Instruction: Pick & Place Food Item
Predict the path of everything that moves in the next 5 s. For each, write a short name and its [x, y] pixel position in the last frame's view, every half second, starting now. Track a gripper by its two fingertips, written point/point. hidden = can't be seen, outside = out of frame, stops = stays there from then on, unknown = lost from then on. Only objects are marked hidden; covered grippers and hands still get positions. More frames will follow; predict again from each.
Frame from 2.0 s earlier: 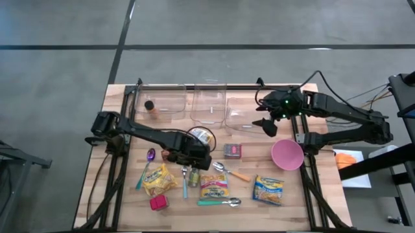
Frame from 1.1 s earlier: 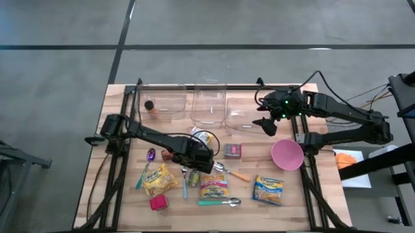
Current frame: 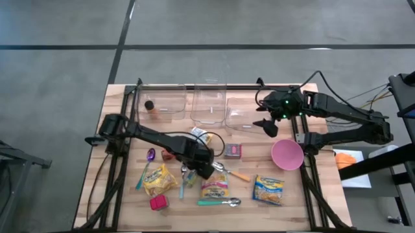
green spice jar with black lid: [193, 177] [200, 163] [206, 161] [206, 161] [204, 164] [205, 164] [208, 160] [212, 137] [216, 121] [217, 115] [218, 115]
robot's left gripper: [197, 167]/[203, 172] [209, 152]/[212, 157] [218, 150]/[217, 156] [218, 152]/[216, 158] [217, 155]/[213, 161] [219, 156]/[216, 161] [220, 154]/[217, 159] [220, 118]/[220, 126] [222, 106]/[221, 115] stops
robot's right gripper: [253, 124]/[256, 112] [252, 133]/[247, 116] [245, 151]/[236, 133] [227, 159]/[216, 143] [222, 162]/[210, 148] [219, 163]/[208, 149] [220, 160]/[209, 145] [223, 125]/[225, 107] [220, 126]/[223, 109] [215, 126]/[219, 109] [211, 126]/[213, 115]

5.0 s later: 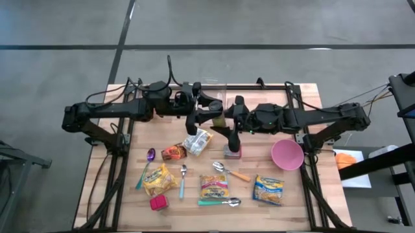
green spice jar with black lid: [218, 115] [219, 116] [219, 124] [216, 129] [214, 133] [213, 132] [213, 133] [209, 128] [197, 116] [185, 103] [178, 96]
robot's left gripper: [222, 103]/[221, 112] [221, 106]/[221, 119] [207, 107]/[207, 123] [211, 116]/[210, 131] [213, 121]/[211, 136] [213, 123]/[210, 137] [212, 126]/[211, 135] [212, 127]/[210, 135] [209, 126]/[207, 135] [186, 99]/[189, 108] [166, 88]/[172, 93]
robot's right gripper: [211, 126]/[213, 115] [213, 126]/[215, 119] [215, 135]/[216, 128] [214, 139]/[214, 132] [211, 143]/[211, 136] [210, 142]/[210, 135] [210, 143]/[210, 136] [210, 145]/[210, 138] [211, 151]/[211, 137] [216, 144]/[217, 129] [233, 129]/[236, 114]

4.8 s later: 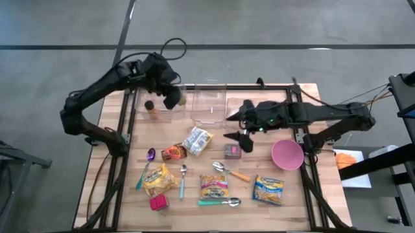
green spice jar with black lid: [178, 96] hidden hidden hidden hidden hidden hidden hidden [170, 110] [170, 110] hidden
robot's left gripper: [173, 88]/[178, 94] [167, 92]/[173, 96] [163, 95]/[170, 98] [163, 99]/[170, 103] [162, 104]/[169, 108] [163, 104]/[169, 108] [168, 104]/[174, 107] [167, 105]/[174, 109] [166, 102]/[176, 108] [165, 98]/[175, 104] [176, 117]/[182, 124]
robot's right gripper: [225, 135]/[227, 120] [239, 124]/[243, 110] [239, 126]/[243, 113] [234, 125]/[239, 112] stops

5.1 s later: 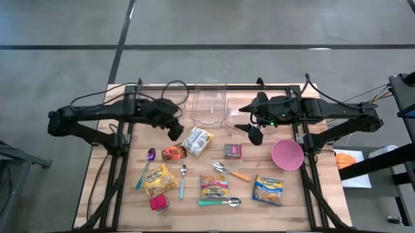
robot's left gripper: [179, 121]/[184, 128] [183, 134]/[187, 138] [180, 133]/[181, 134] [175, 138]/[176, 138] [182, 142]/[184, 144] [180, 144]/[188, 147] [182, 143]/[188, 146] [181, 142]/[187, 145] [181, 143]/[186, 145] [183, 146]/[184, 146] [193, 142]/[193, 142]
robot's right gripper: [235, 126]/[239, 112] [237, 134]/[238, 118] [223, 145]/[218, 131] [214, 147]/[208, 135] [219, 129]/[220, 113] [230, 120]/[235, 103] [231, 124]/[234, 107] stops

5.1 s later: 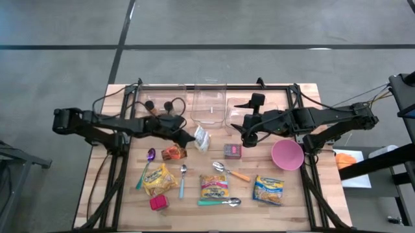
white and yellow snack bag: [202, 138] [205, 130] [205, 108] [209, 107] [205, 108] [203, 110] stops
robot's left gripper: [195, 139]/[195, 139] [201, 130]/[201, 130] [204, 102]/[204, 102] [209, 103]/[209, 103] [203, 108]/[203, 108] [197, 111]/[197, 111] [196, 111]/[197, 111] [193, 109]/[197, 113] [195, 109]/[199, 116] [203, 133]/[205, 139] [200, 140]/[201, 143]
robot's right gripper: [232, 124]/[234, 107] [232, 124]/[234, 107] [240, 115]/[246, 99] [243, 113]/[250, 97] [241, 115]/[247, 99] [241, 115]/[247, 99] [241, 115]/[247, 99] [241, 115]/[247, 99] [242, 121]/[247, 105] [247, 133]/[254, 121] [258, 161]/[261, 147]

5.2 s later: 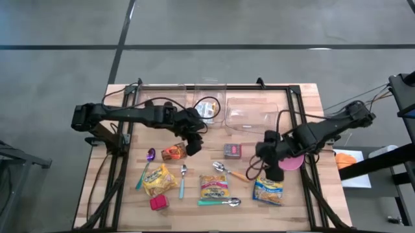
robot's right gripper: [262, 169]/[261, 154] [265, 184]/[257, 170] [264, 186]/[254, 174] [259, 184]/[255, 178] [260, 180]/[256, 176] [260, 180]/[255, 174] [262, 181]/[255, 173] [260, 177]/[259, 176] [260, 176]/[260, 176] [259, 167]/[259, 167] [257, 168]/[257, 167]

